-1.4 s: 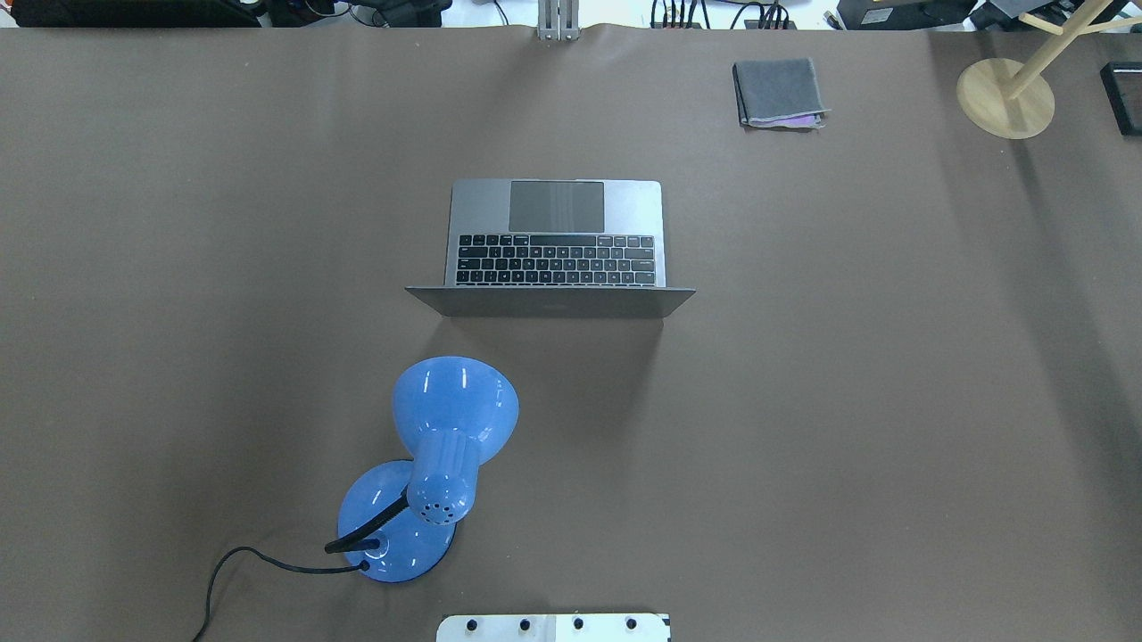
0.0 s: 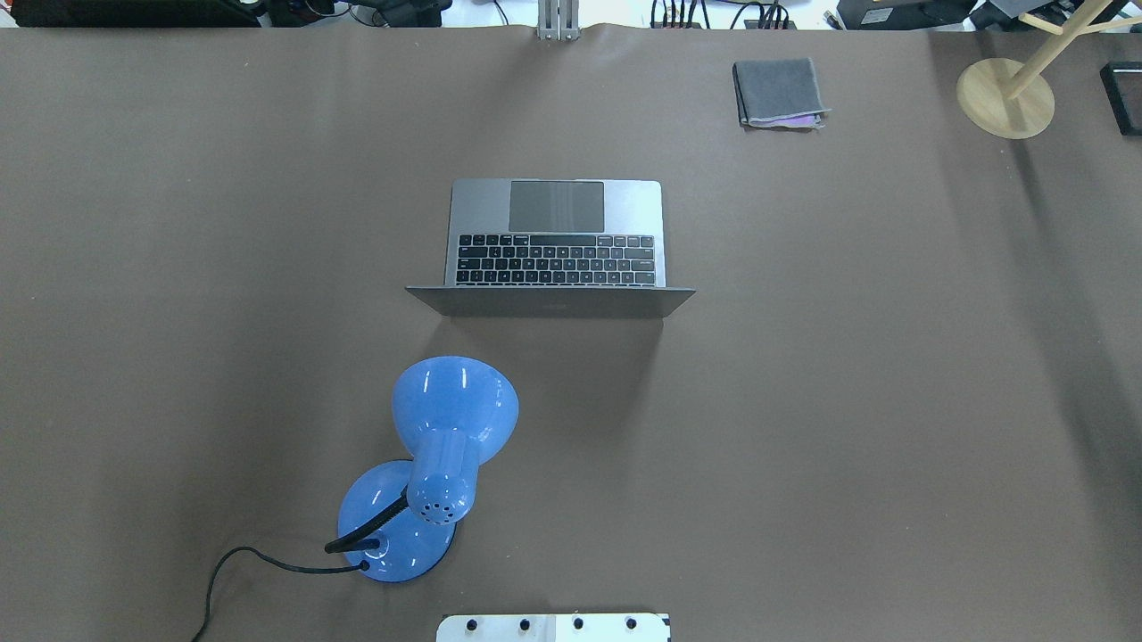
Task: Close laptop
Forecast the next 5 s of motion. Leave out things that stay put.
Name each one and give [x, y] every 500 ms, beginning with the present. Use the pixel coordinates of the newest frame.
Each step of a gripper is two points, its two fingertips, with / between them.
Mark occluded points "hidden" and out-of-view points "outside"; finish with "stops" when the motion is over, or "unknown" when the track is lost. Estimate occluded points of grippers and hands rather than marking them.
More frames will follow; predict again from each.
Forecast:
robot's left gripper: outside outside [105, 312]/[157, 301] [286, 347]/[286, 347] [364, 331]/[364, 331] [420, 319]/[420, 319] [436, 310]/[436, 310] [458, 244]/[458, 244] [455, 183]/[455, 183] [463, 166]/[463, 166] [465, 167]/[465, 167]
robot's right gripper: outside [1054, 265]/[1110, 261] [877, 316]/[925, 326] [741, 379]/[741, 379] [683, 366]/[683, 366] [670, 330]/[670, 330] [671, 292]/[671, 292] [666, 253]/[666, 253] [642, 198]/[642, 198] [628, 173]/[628, 173] [625, 178]/[625, 178]

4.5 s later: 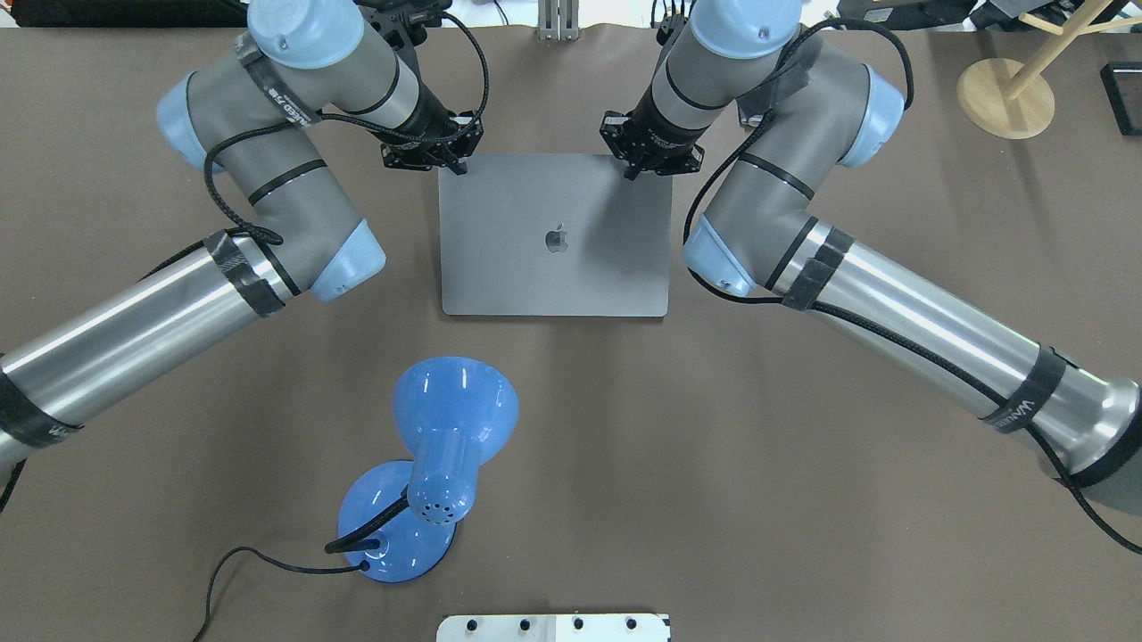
robot's left gripper: [462, 167]/[462, 167] [465, 167]/[465, 167] [463, 181]/[463, 181] [460, 166]/[460, 166] [276, 157]/[276, 157] outside outside outside outside outside outside
robot's right gripper: [629, 173]/[629, 173] [625, 177]/[625, 177] [630, 189]/[630, 189] [651, 162]/[651, 162] [871, 154]/[871, 154] [1106, 246]/[1118, 248] outside outside outside outside outside

